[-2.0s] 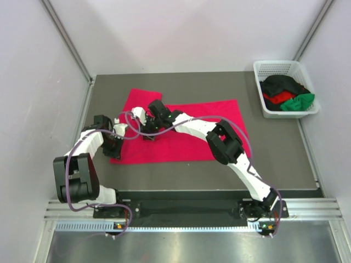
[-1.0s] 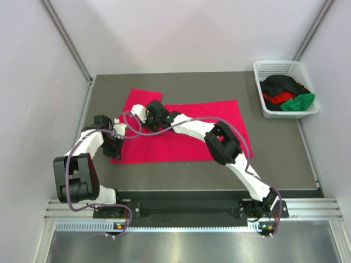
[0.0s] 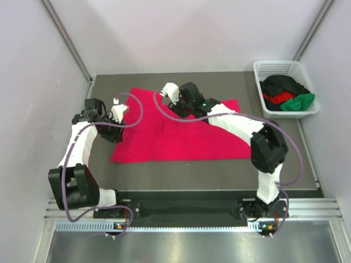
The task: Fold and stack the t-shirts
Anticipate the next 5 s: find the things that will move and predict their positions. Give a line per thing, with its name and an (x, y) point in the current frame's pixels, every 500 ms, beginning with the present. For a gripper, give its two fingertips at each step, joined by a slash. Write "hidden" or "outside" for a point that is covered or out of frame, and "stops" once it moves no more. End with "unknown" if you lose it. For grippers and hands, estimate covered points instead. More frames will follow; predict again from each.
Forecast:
robot's left gripper: (118, 138)/(123, 141) (122, 129)/(126, 132) (129, 105)/(135, 105) (127, 88)/(133, 88) (129, 87)/(135, 87) (130, 87)/(136, 87) (134, 89)/(134, 89) (134, 89)/(134, 89) (135, 89)/(135, 89) (135, 89)/(135, 89) (131, 81)/(131, 81)
robot's right gripper: (179, 112)/(184, 104) (211, 117)/(217, 113) (220, 98)/(226, 96) (229, 99)/(235, 97) (228, 103)/(234, 101) (228, 103)/(234, 101) (231, 104)/(237, 102) (233, 105)/(240, 103) (231, 103)/(238, 101) (233, 101)/(233, 101) (238, 100)/(238, 100)

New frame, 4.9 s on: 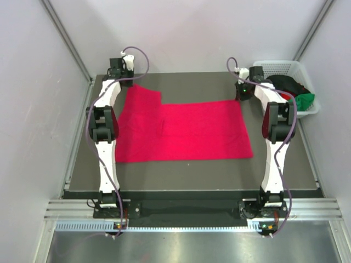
crimson t-shirt: (180, 129) (181, 128) (181, 128) (181, 130) (181, 135) (181, 139) stops
robot's left gripper: (132, 83)/(132, 83) (131, 82)/(131, 82) (131, 81)/(131, 81) (130, 87)/(130, 87) (126, 98)/(126, 98) (126, 109)/(126, 109) (122, 117)/(122, 117) (119, 122)/(119, 122) (111, 107)/(119, 111) (121, 115)/(124, 117) (138, 125)/(141, 126)
robot's right gripper: (237, 100)/(237, 100) (239, 95)/(239, 95) (240, 101)/(240, 101) (243, 105)/(243, 105) (245, 118)/(245, 118) (247, 123)/(247, 123) (245, 132)/(245, 132) (244, 139)/(246, 137) (244, 123)/(248, 120) (240, 125)/(244, 122) (236, 123)/(239, 121)

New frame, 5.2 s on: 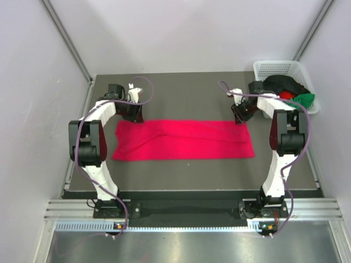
robot's left gripper: (139, 120)/(144, 122) (147, 124)/(150, 125) (145, 126)/(149, 127) (146, 128)/(146, 128) (155, 140)/(155, 140) (156, 146)/(157, 147) (140, 127)/(146, 131) (120, 115)/(127, 118) (118, 122)/(125, 124) (121, 124)/(123, 124) (123, 122)/(123, 122)

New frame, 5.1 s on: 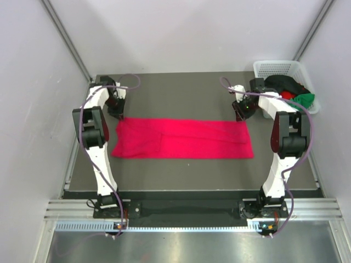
crimson t-shirt: (182, 139) (177, 133) (173, 129) stops
robot's left gripper: (122, 120)/(122, 120) (122, 108)/(122, 108) (119, 90)/(128, 92) (114, 85)/(125, 88) (117, 119)/(127, 121) (113, 123)/(123, 125) (107, 125)/(117, 127) (101, 126)/(111, 128) (99, 124)/(110, 125) (106, 128)/(108, 128) (108, 129)/(108, 129)
robot's right gripper: (237, 121)/(241, 118) (238, 121)/(242, 118) (237, 121)/(241, 118) (240, 132)/(244, 132) (235, 143)/(241, 145) (233, 141)/(240, 143) (230, 140)/(236, 143) (231, 141)/(237, 143) (240, 125)/(248, 125) (239, 120)/(246, 119) (237, 124)/(243, 123)

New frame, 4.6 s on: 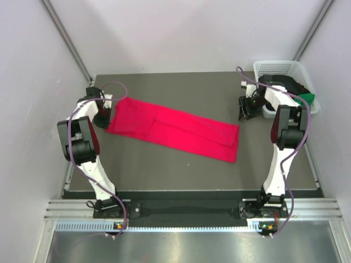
robot's left gripper: (107, 128)/(108, 128) (108, 129)/(108, 129) (108, 128)/(108, 128) (108, 122)/(108, 122) (112, 107)/(112, 107) (117, 95)/(117, 95) (121, 90)/(121, 90) (109, 89)/(120, 91) (137, 119)/(148, 120) (155, 138)/(164, 142) (139, 134)/(149, 135)
robot's right gripper: (239, 120)/(246, 119) (237, 125)/(243, 124) (236, 126)/(238, 125) (237, 128)/(237, 128) (237, 138)/(237, 138) (227, 151)/(227, 151) (219, 164)/(219, 164) (219, 144)/(222, 141) (199, 110)/(202, 106) (179, 103)/(185, 101) (169, 106)/(173, 104)

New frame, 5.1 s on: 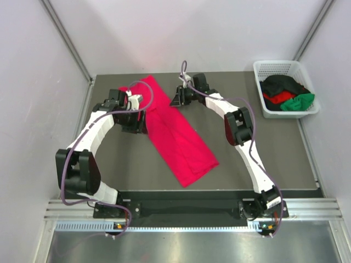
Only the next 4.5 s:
crimson t-shirt: (168, 132) (171, 132) (177, 133) (187, 132) (189, 132) (189, 132) (190, 132) (192, 130) (194, 129) (196, 129)
robot's left gripper: (138, 132)/(148, 133) (136, 128)/(146, 129) (135, 128)/(145, 129) (136, 126)/(146, 127) (137, 121)/(147, 123) (137, 121)/(147, 123) (136, 121)/(146, 123) (137, 122)/(147, 124) (140, 122)/(150, 124) (144, 131)/(156, 128)
robot's right gripper: (169, 106)/(172, 105) (170, 107)/(170, 107) (185, 108)/(185, 108) (199, 107)/(199, 107) (203, 95)/(207, 98) (192, 94)/(197, 96) (192, 97)/(192, 97) (199, 95)/(199, 95) (207, 95)/(207, 95) (214, 107)/(221, 111)

